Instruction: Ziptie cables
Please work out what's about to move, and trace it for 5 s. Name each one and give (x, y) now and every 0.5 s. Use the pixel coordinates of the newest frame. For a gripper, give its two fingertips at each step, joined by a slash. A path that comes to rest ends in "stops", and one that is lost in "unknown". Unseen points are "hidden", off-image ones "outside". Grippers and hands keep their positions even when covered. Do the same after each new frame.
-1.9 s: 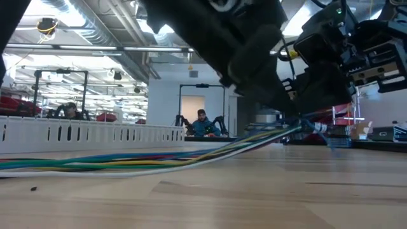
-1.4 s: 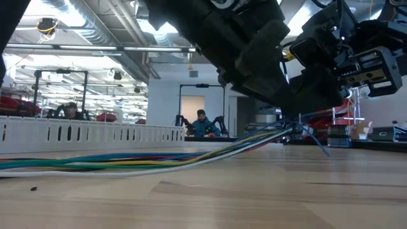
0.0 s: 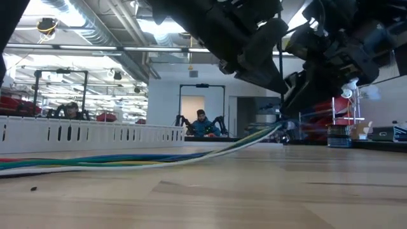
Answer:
black zip tie: (281, 66) (277, 68) (277, 67) (276, 66) (275, 73) (274, 81) (274, 86) (274, 86) (274, 86) (274, 86) (258, 88)
robot's left gripper: (284, 92)/(284, 92) (281, 91)/(281, 91) (283, 89)/(283, 89) (279, 79)/(279, 79) (279, 78)/(279, 78) (269, 70)/(271, 70) (227, 68)/(231, 66) (255, 110)/(261, 107) (273, 119)/(279, 118) (282, 124)/(285, 123) (272, 105)/(272, 105)
robot's right gripper: (287, 111)/(281, 112) (282, 104)/(281, 104) (272, 110)/(272, 110) (268, 117)/(268, 117) (272, 144)/(272, 144) (273, 151)/(273, 151) stops

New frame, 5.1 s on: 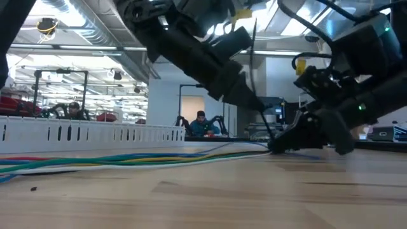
multicolored cable bundle: (146, 160) (145, 161) (145, 161) (145, 162) (145, 162) (145, 161) (145, 161) (146, 161) (152, 161) (153, 159) (139, 137)
black zip tie: (254, 89) (255, 90) (254, 94) (242, 95) (240, 95) (253, 91) (270, 86) (249, 96) (249, 104) (248, 99) (229, 60)
white slotted cable duct: (89, 135) (89, 135) (89, 135) (89, 135) (89, 135) (89, 135) (89, 135) (89, 135) (102, 136) (111, 137) (111, 137)
robot's left gripper: (264, 106)/(264, 106) (252, 76)/(252, 76) (208, 54)/(209, 49) (219, 97)/(222, 93) (237, 123)/(242, 121) (234, 123)/(240, 121) (150, 85)/(152, 85) (120, 117)/(121, 119) (155, 126)/(155, 126) (189, 89)/(190, 89) (187, 51)/(188, 51)
robot's right gripper: (274, 158)/(274, 158) (270, 155)/(270, 155) (260, 136)/(260, 136) (257, 115)/(257, 117) (298, 115)/(290, 113) (275, 146)/(267, 139) (265, 163)/(259, 159) (264, 163)/(263, 162) (268, 160)/(267, 159) (281, 152)/(281, 151) (236, 91)/(236, 91)

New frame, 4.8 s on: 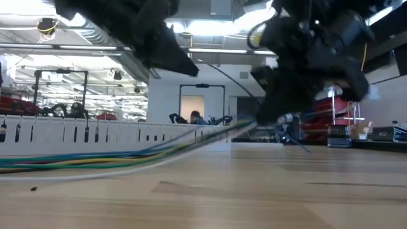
multicolored cable bundle: (149, 156) (124, 109) (128, 115) (131, 122) (132, 123) (128, 115) (125, 107) (116, 80) (109, 67) (109, 74) (109, 86)
black zip tie: (240, 86) (213, 22) (212, 27) (212, 32) (211, 36) (212, 37) (213, 39) (205, 47) (198, 64) (200, 71) (195, 84)
robot's left gripper: (196, 73)/(197, 72) (179, 47)/(180, 45) (179, 56)/(182, 45) (186, 81)/(190, 75) (192, 87)/(198, 81) (199, 97)/(204, 87) (162, 132)/(163, 132) (97, 100)/(97, 100) (58, 77)/(58, 77) (47, 80)/(46, 80) (47, 81)/(47, 81)
robot's right gripper: (258, 122)/(258, 122) (216, 52)/(216, 52) (220, 63)/(220, 63) (220, 63)/(219, 63) (221, 64)/(220, 63) (222, 65)/(221, 65) (225, 69)/(224, 69) (217, 85)/(216, 85) (208, 108)/(208, 107) (211, 113)/(211, 113) (206, 134)/(206, 133)

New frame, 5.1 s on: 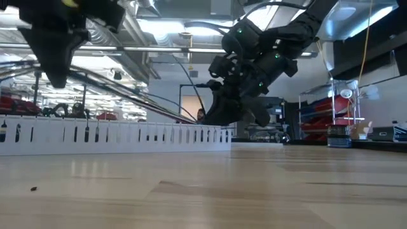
multicolored cable bundle: (109, 89) (105, 120) (105, 132) (107, 128) (108, 130) (108, 136) (108, 136) (108, 136) (108, 136) (114, 137) (123, 137)
black zip tie: (194, 87) (192, 86) (194, 86) (199, 75) (197, 73) (194, 80) (196, 80) (196, 80) (197, 80) (198, 81) (203, 79)
white slotted cable duct: (111, 137) (111, 136) (114, 135) (115, 131) (115, 132) (114, 136) (114, 136) (114, 136) (114, 136) (119, 137) (126, 137)
long white duct cover: (218, 144) (218, 144) (218, 144) (218, 144) (218, 144) (218, 144) (218, 144) (220, 145) (234, 146) (259, 147) (281, 149)
robot's left gripper: (47, 85)/(47, 85) (15, 125)/(15, 125) outside (16, 95)/(0, 91) (41, 99)/(28, 96) (135, 89)/(137, 90) (156, 101)/(161, 104) (156, 104)/(163, 105) (156, 104)/(163, 104) (143, 114)/(148, 116) (76, 126)/(73, 136)
robot's right gripper: (206, 133)/(206, 133) (206, 133)/(205, 133) (210, 137)/(207, 133) (215, 114)/(209, 109) (215, 116)/(213, 112) (232, 107)/(230, 104) (236, 123)/(236, 121) (226, 140)/(224, 138) (246, 150)/(243, 148) (267, 150)/(266, 149) (280, 155)/(276, 153)

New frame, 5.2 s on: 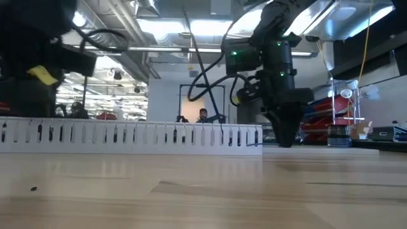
multicolored cable bundle: (127, 137) (128, 138) (125, 138) (117, 138) (109, 138) (111, 138) stops
black zip tie: (205, 76) (207, 78) (199, 77) (178, 75) (156, 73) (157, 73) (157, 73) (159, 73) (166, 71) (169, 69) (170, 69)
white slotted cable duct: (130, 137) (131, 137) (128, 137) (121, 137) (113, 137) stops
long white duct cover: (290, 150) (291, 150) (292, 150) (291, 150) (290, 149) (290, 149) (290, 149) (288, 149) (294, 141) (291, 143) (287, 147)
robot's left gripper: (52, 121)/(46, 132) (135, 95)/(137, 98) (148, 124)/(145, 122) (95, 151)/(95, 151) (44, 156)/(43, 156) (55, 154)/(42, 158) (55, 154)/(43, 159) (58, 154)/(46, 159) (74, 127)/(65, 127) (106, 79)/(102, 74) (127, 74)/(126, 65)
robot's right gripper: (291, 155)/(285, 153) (265, 132)/(261, 131) (269, 146)/(265, 143) (253, 136)/(249, 133) (239, 124)/(237, 122) (219, 123)/(221, 123) (201, 148)/(204, 145) (203, 159)/(205, 157) (211, 135)/(212, 134) (222, 105)/(222, 106) (240, 117)/(244, 116)

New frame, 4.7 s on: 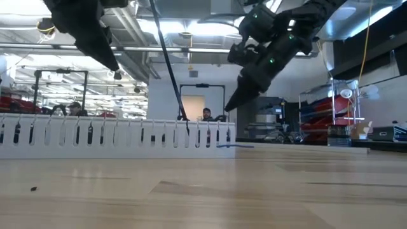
long white duct cover: (287, 147) (287, 147) (287, 147) (292, 147) (296, 147) (302, 148) (302, 148) (298, 148) stops
robot's left gripper: (117, 69)/(113, 61) (137, 73)/(137, 62) (143, 72)/(143, 61) (143, 72)/(144, 62) (143, 71)/(144, 60) (171, 60)/(175, 49) (177, 65)/(182, 56) (177, 78)/(182, 71) (187, 44)/(190, 35) outside (249, 18)/(259, 7)
robot's right gripper: (225, 109)/(226, 109) (245, 121)/(252, 121) (235, 140)/(242, 139) (238, 146)/(244, 143) (243, 150)/(244, 150) (244, 139)/(244, 138) (236, 136)/(236, 134) (234, 148)/(234, 147) (234, 152)/(233, 151) stops

